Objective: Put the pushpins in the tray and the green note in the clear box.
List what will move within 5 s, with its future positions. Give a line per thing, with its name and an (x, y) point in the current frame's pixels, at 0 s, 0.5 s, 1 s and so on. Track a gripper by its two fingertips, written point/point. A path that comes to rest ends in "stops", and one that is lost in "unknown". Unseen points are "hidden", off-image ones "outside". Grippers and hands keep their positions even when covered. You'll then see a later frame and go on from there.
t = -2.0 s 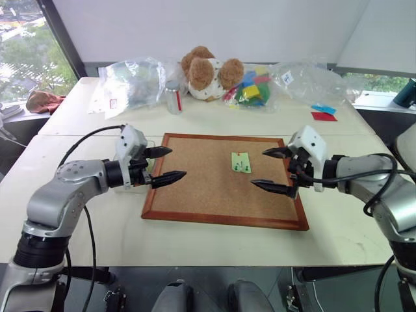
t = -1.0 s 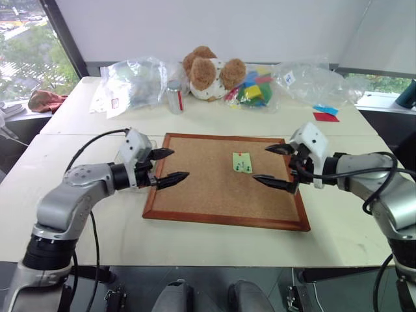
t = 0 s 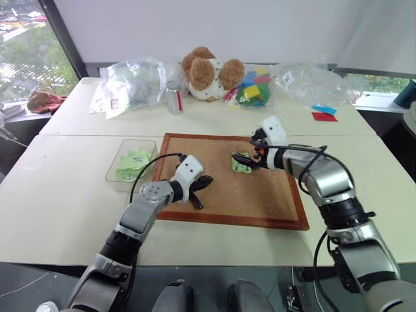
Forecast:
red pushpin: hidden hidden hidden (246, 128) hidden hidden hidden hidden hidden (295, 147) (295, 147)
right gripper: (231, 155)/(250, 141) (233, 153)/(241, 148) (234, 155)/(237, 152) (243, 132)/(246, 130) (260, 125)/(268, 122) (266, 134)/(280, 129) (272, 142)/(293, 135) (254, 155)/(273, 146) (244, 164)/(259, 155) (233, 170)/(248, 159) (241, 168)/(244, 166)

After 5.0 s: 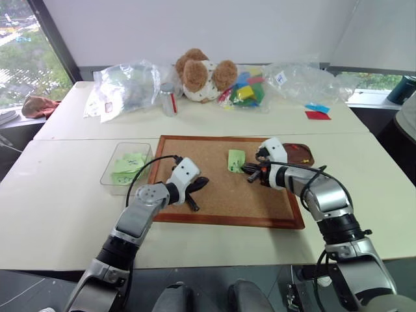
green pushpin: (243, 168) (242, 164) (259, 151) (290, 152) hidden hidden (301, 154) (300, 154) (300, 154) hidden hidden
green pushpin: (232, 168) (233, 168) (233, 168) (233, 168) (232, 168) (231, 168) hidden hidden (232, 163) (232, 156) (231, 155)
green paper note: (237, 161) (236, 160) (237, 162) (237, 162) (236, 162) (236, 162) (237, 162) (237, 162) (236, 158) (237, 150) (235, 148)
left gripper: (209, 180)/(206, 178) (209, 180)/(207, 178) (210, 180)/(207, 178) (210, 181)/(207, 179) (209, 181)/(206, 179) (209, 181)/(206, 179) (209, 181)/(207, 179) (209, 181)/(206, 179) (208, 181)/(206, 179) (211, 169)/(209, 168) (219, 140)/(217, 141)
right gripper: (241, 168)/(244, 166) (240, 163)/(244, 161) (257, 150)/(261, 148) (287, 152)/(291, 149) (270, 154)/(284, 147) (237, 158)/(255, 144) (220, 168)/(229, 160) (227, 168)/(233, 163) (230, 163)/(233, 160) (230, 156)/(233, 153) (229, 155)/(231, 152)

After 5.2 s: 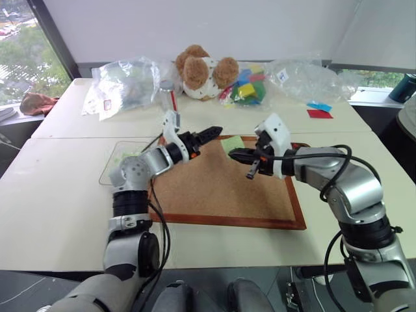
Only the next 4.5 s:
green paper note: (234, 147) (228, 147) (224, 147) (223, 146) (221, 146) (220, 146) (214, 140) (174, 129) (113, 136) (130, 162)
left gripper: (222, 128)/(220, 131) (239, 138)/(232, 146) (234, 144)/(231, 148) (231, 144)/(229, 147) (229, 142)/(227, 145) (227, 142)/(225, 144) (221, 135)/(219, 138) (179, 124)/(177, 127) (114, 132)/(114, 137) (112, 151)/(120, 164)
right gripper: (228, 155)/(231, 152) (220, 156)/(223, 154) (221, 152)/(223, 150) (245, 152)/(248, 149) (275, 153)/(279, 149) (289, 150)/(300, 143) (269, 152)/(285, 135) (241, 166)/(247, 139) (226, 177)/(228, 148) (225, 183)/(228, 152)

